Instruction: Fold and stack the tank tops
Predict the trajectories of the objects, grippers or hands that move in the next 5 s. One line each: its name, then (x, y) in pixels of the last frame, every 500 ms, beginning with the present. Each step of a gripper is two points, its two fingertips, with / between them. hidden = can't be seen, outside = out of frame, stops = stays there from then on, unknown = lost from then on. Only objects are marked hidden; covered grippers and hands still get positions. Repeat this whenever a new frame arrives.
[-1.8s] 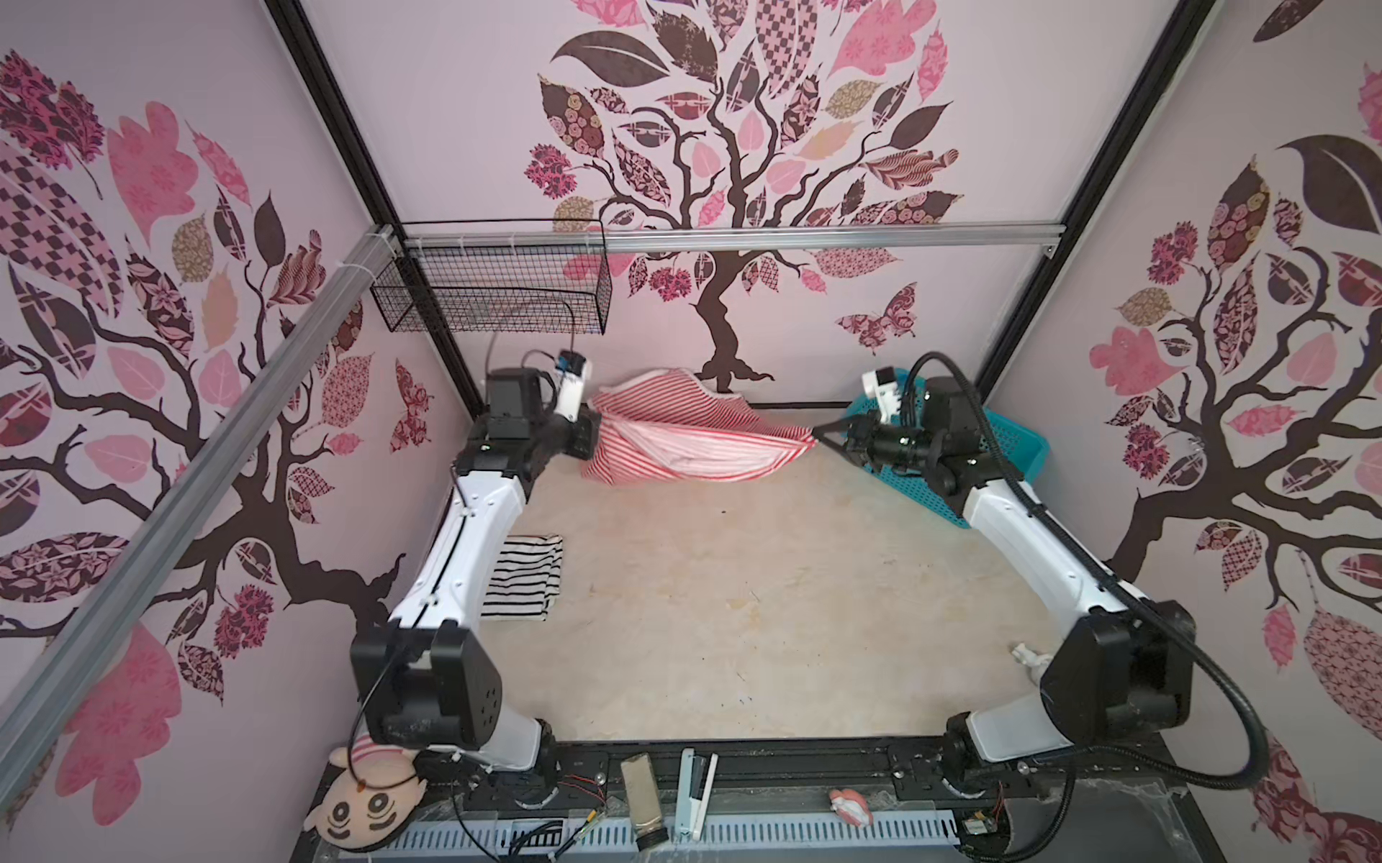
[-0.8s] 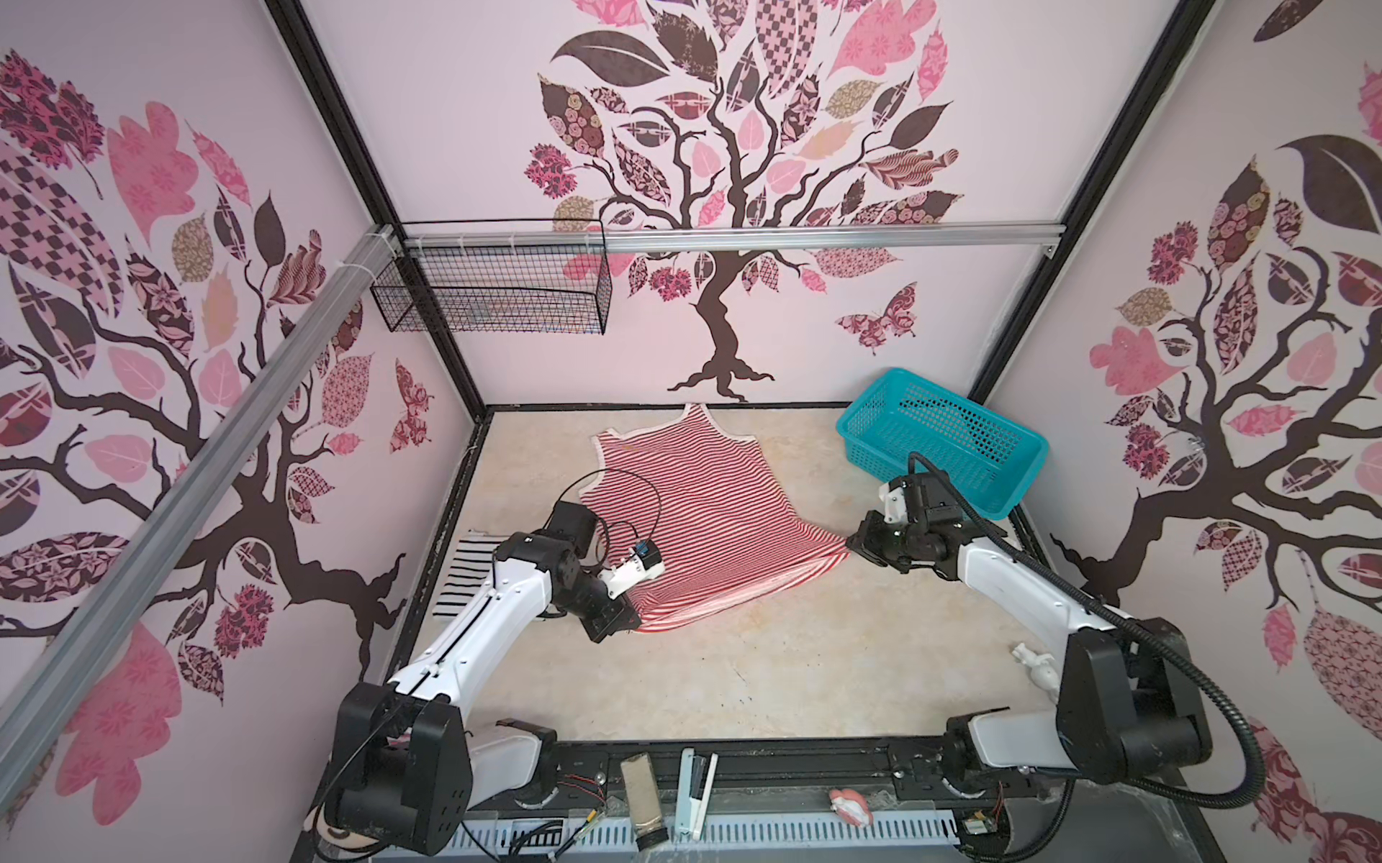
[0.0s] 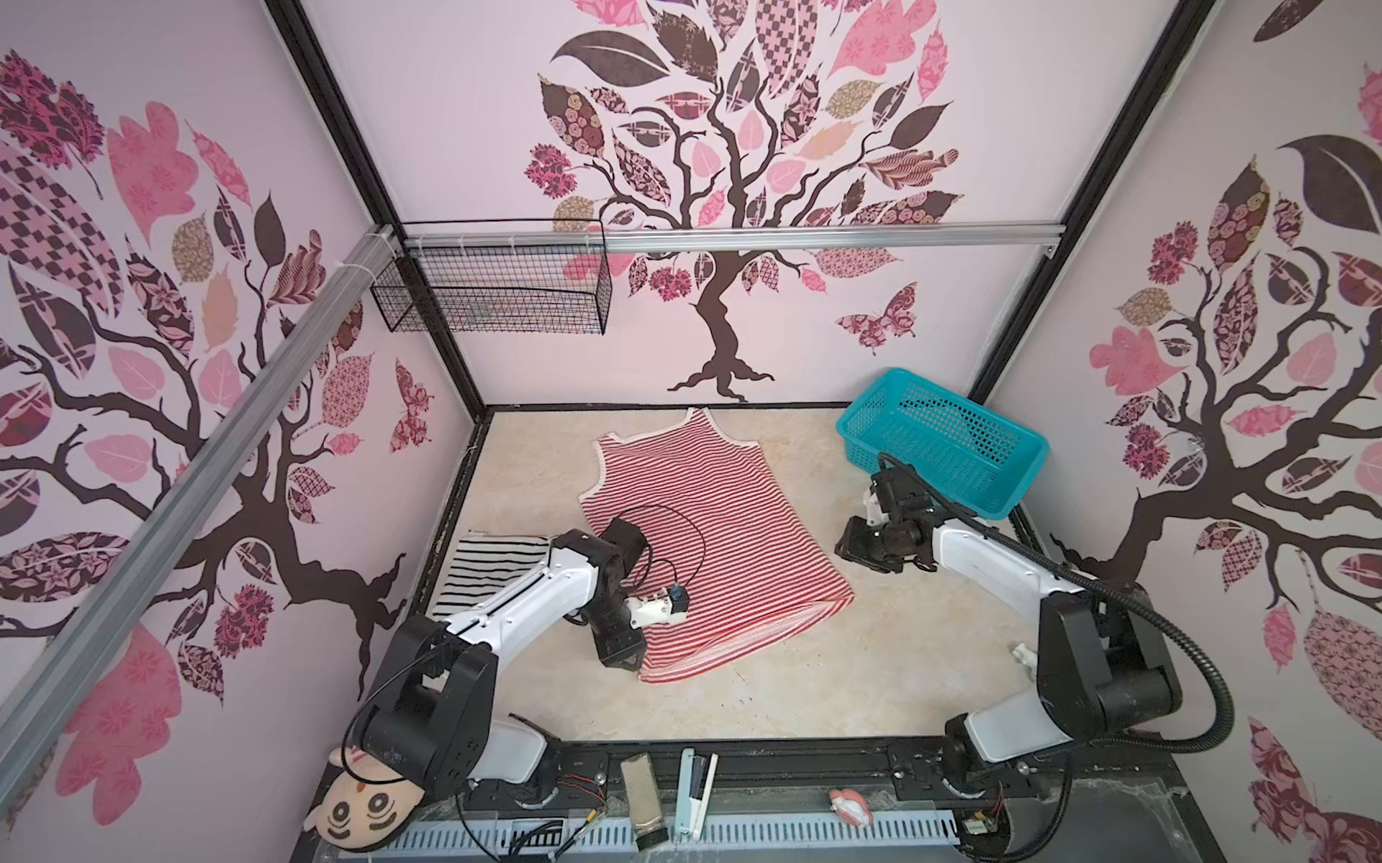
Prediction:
red and white striped tank top: (708, 548) (708, 550) (703, 549) (700, 551) (700, 554) (702, 558) (725, 582) (745, 611) (745, 598) stops
left gripper: (643, 660)/(630, 669) (665, 611)/(646, 619) (661, 660)/(648, 666) (663, 659)/(650, 665) (667, 570)/(650, 581) (663, 535)/(646, 548) (690, 582)/(668, 595) (704, 574)/(682, 587) (678, 570)/(658, 584) (662, 570)/(642, 584) (666, 574)/(647, 589)
right gripper: (836, 546)/(842, 559) (814, 559)/(823, 574) (799, 595)/(807, 608) (795, 604)/(805, 616) (747, 612)/(758, 625) (728, 630)/(739, 643) (790, 610)/(800, 623) (812, 565)/(823, 578) (813, 585)/(824, 598) (811, 583)/(822, 594) (815, 569)/(826, 581)

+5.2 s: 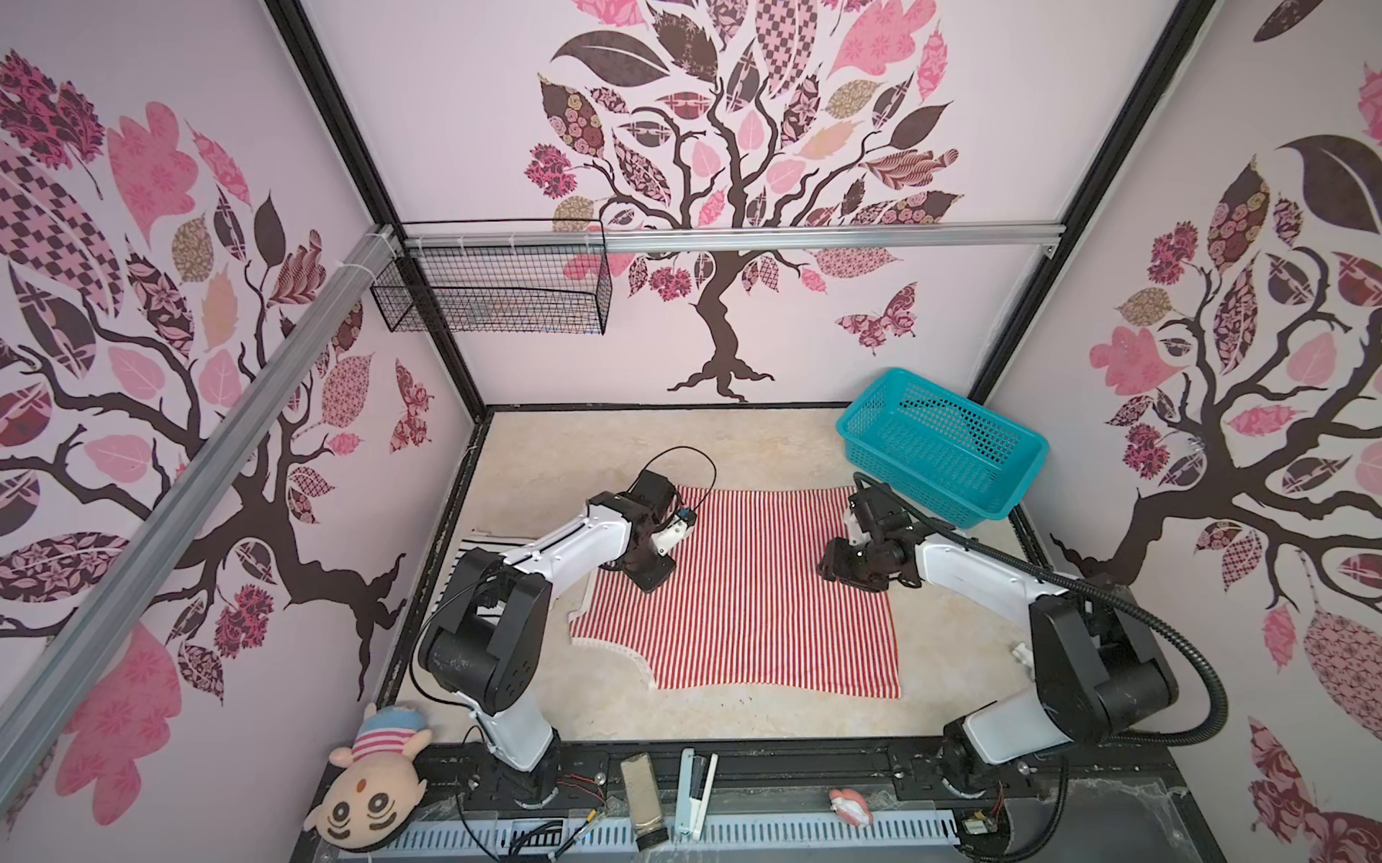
left gripper: (669, 576)/(650, 591) (672, 591)/(652, 606) (672, 585)/(652, 600) (689, 610)/(665, 626) (689, 656)/(659, 671) (691, 660)/(661, 675) (690, 663)/(660, 677) (682, 677)/(654, 687) (672, 684)/(650, 690) (671, 693)/(652, 698) (670, 702)/(654, 707)
right gripper: (821, 570)/(831, 583) (814, 565)/(825, 576) (818, 554)/(829, 567) (854, 599)/(863, 615) (877, 649)/(890, 665) (879, 656)/(890, 667) (880, 655)/(889, 666) (878, 648)/(886, 658) (877, 643)/(883, 652) (878, 636)/(883, 643) (878, 629)/(883, 635)

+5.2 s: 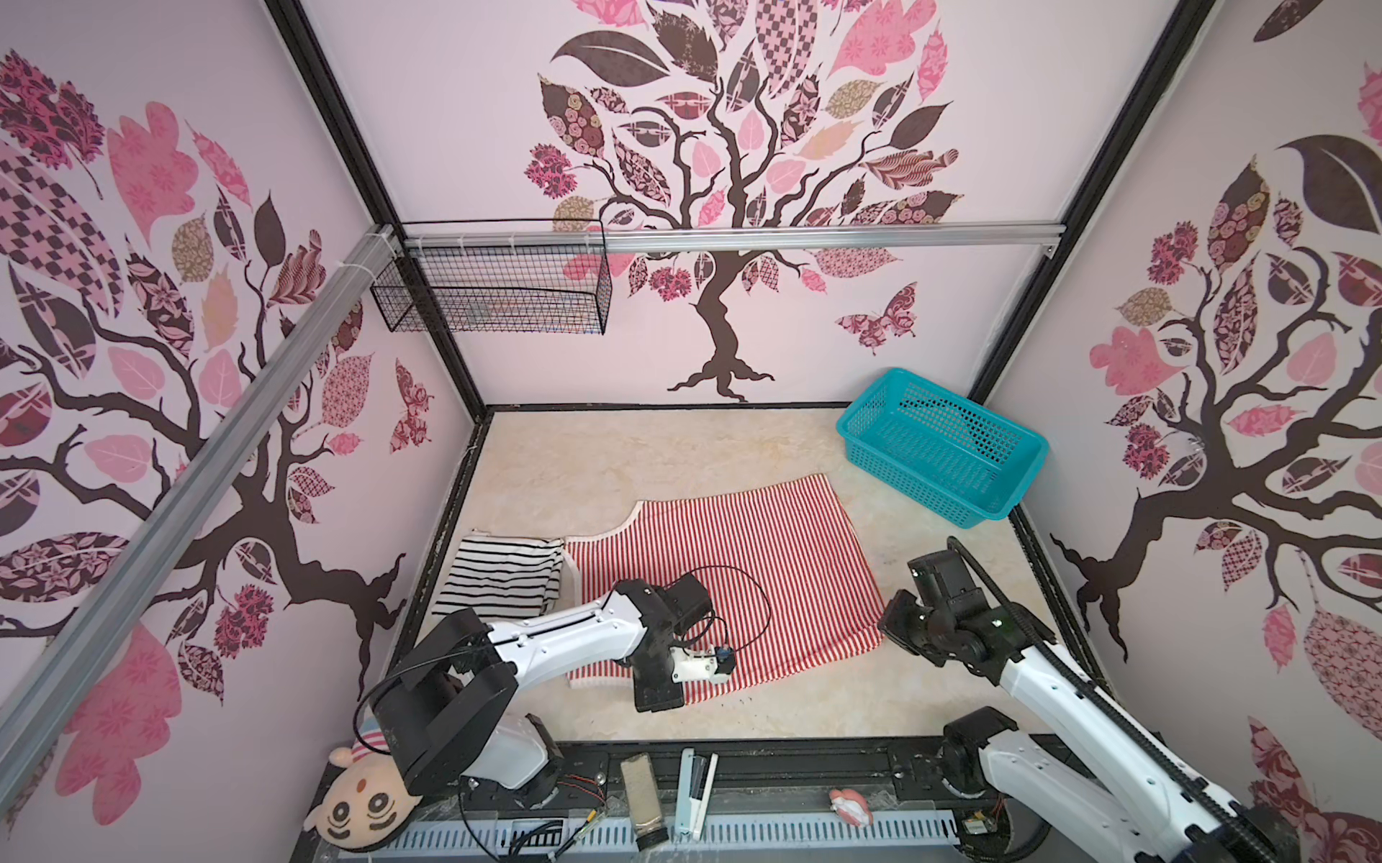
left gripper: (669, 706)/(654, 710) (668, 671)/(654, 676) (666, 631)/(654, 638) (667, 611)/(654, 619) (666, 591)/(647, 603) (644, 632)/(621, 645) (619, 663)/(594, 675) (603, 657)/(579, 669) (603, 636)/(580, 651) (629, 599)/(607, 612) (648, 607)/(628, 620)
right gripper: (879, 626)/(883, 632) (869, 593)/(874, 600) (859, 562)/(864, 569) (854, 553)/(858, 560) (853, 540)/(861, 552) (846, 558)/(854, 571) (842, 579)/(850, 592) (849, 594)/(858, 606) (859, 602)/(868, 614) (856, 585)/(865, 598) (855, 573)/(864, 586)

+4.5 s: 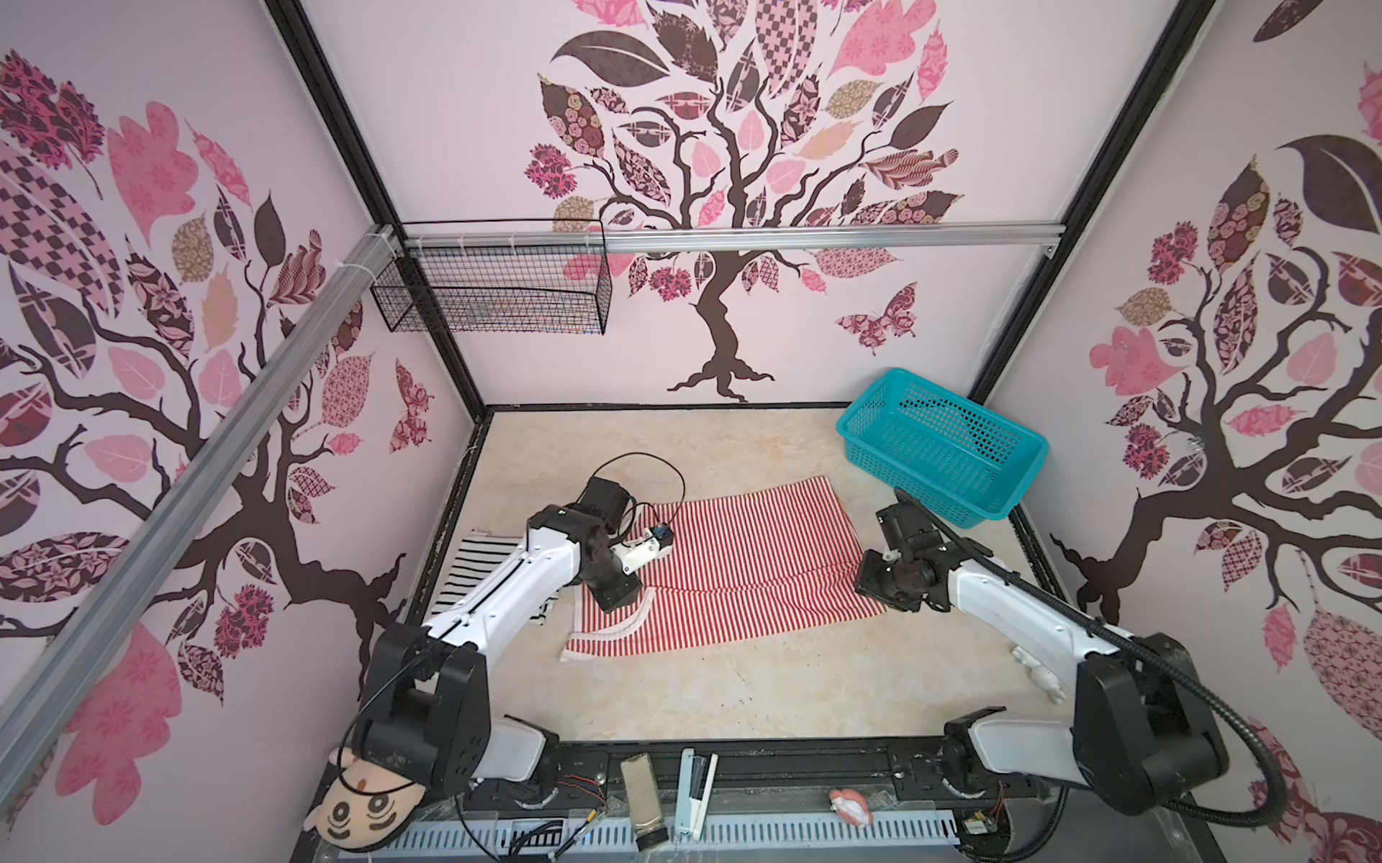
red and white striped tank top: (730, 572) (730, 572) (730, 572) (730, 572) (730, 572) (730, 572) (730, 572) (730, 570) (731, 581) (733, 596) (734, 602)
left gripper: (633, 598)/(611, 611) (649, 607)/(629, 620) (660, 613)/(641, 626) (664, 616)/(645, 628) (665, 617)/(646, 628) (665, 617)/(646, 628) (665, 617)/(646, 628) (664, 614)/(644, 625) (663, 620)/(642, 631) (665, 622)/(643, 633) (670, 603)/(649, 616)
right gripper: (855, 583)/(864, 595) (855, 573)/(864, 586) (855, 570)/(864, 583) (855, 572)/(864, 585) (857, 575)/(865, 588) (860, 577)/(869, 590) (850, 568)/(859, 581) (841, 557)/(851, 570) (852, 576)/(863, 590) (861, 595)/(872, 610) (846, 583)/(857, 598)

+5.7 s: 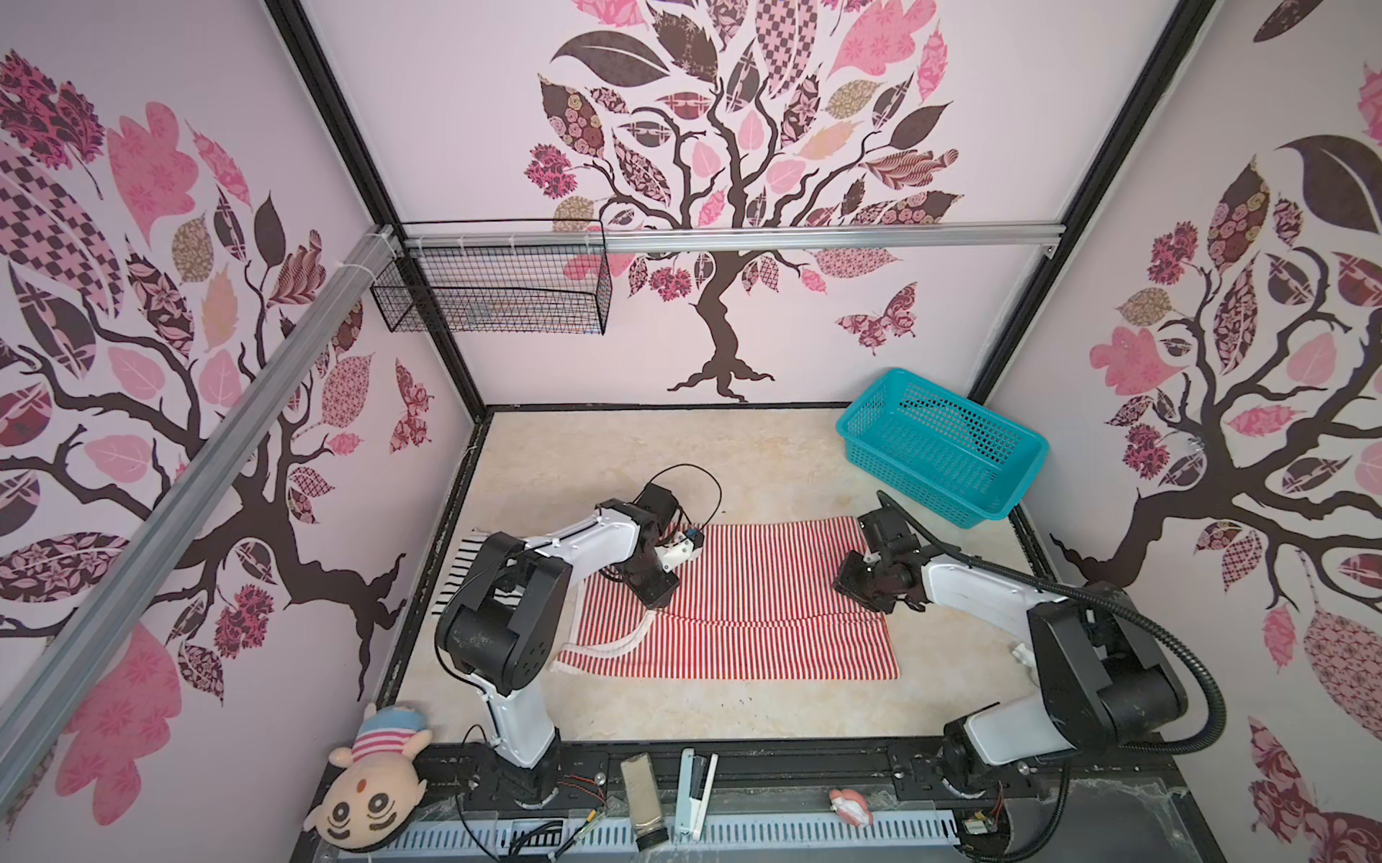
left gripper: (674, 595)/(652, 611) (686, 591)/(665, 606) (693, 547)/(674, 562) (689, 510)/(674, 523) (680, 515)/(667, 526) (681, 519)/(668, 529) (682, 522)/(671, 529) (679, 523)/(673, 530) (676, 520)/(670, 527) (674, 518)/(667, 524) (665, 540)/(659, 546)
right gripper: (833, 585)/(844, 598) (838, 581)/(849, 595) (830, 519)/(842, 533) (835, 501)/(852, 512) (841, 515)/(858, 526) (848, 521)/(862, 531) (846, 523)/(858, 531) (848, 526)/(857, 532) (853, 529)/(860, 535) (857, 533)/(864, 537) (863, 548)/(869, 555)

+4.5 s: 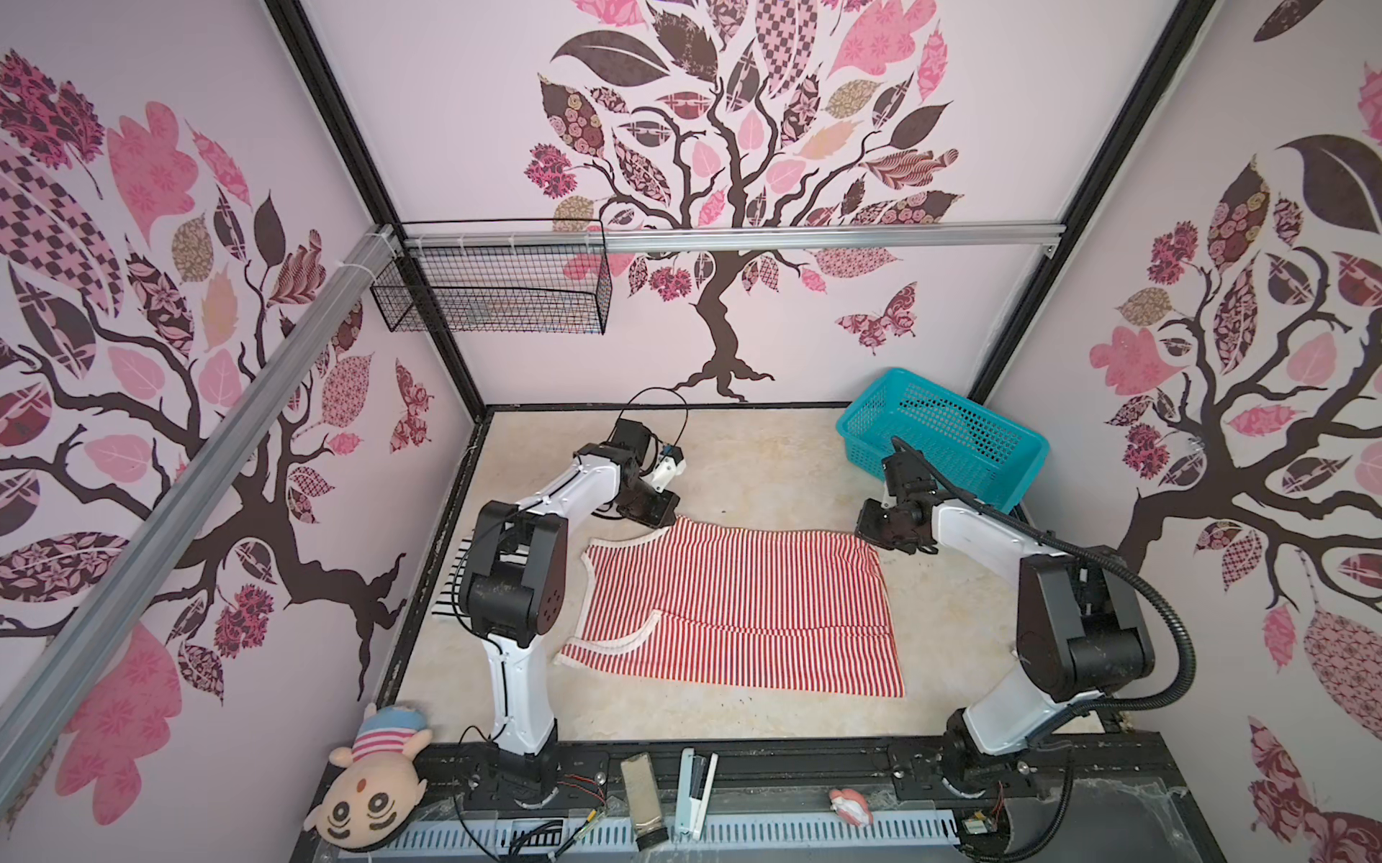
left gripper: (674, 518)/(667, 524) (665, 540)/(659, 546) (660, 562)/(653, 569) (657, 584)/(651, 590) (659, 602)/(650, 609) (661, 605)/(648, 616) (658, 594)/(641, 607) (640, 584)/(623, 598) (623, 574)/(606, 590) (611, 583)/(594, 599) (605, 606)/(587, 621)
right gripper: (857, 533)/(864, 537) (863, 548)/(869, 555) (866, 566)/(873, 572) (870, 580)/(876, 587) (873, 591)/(880, 598) (861, 594)/(869, 605) (841, 592)/(852, 605) (843, 599)/(854, 612) stops

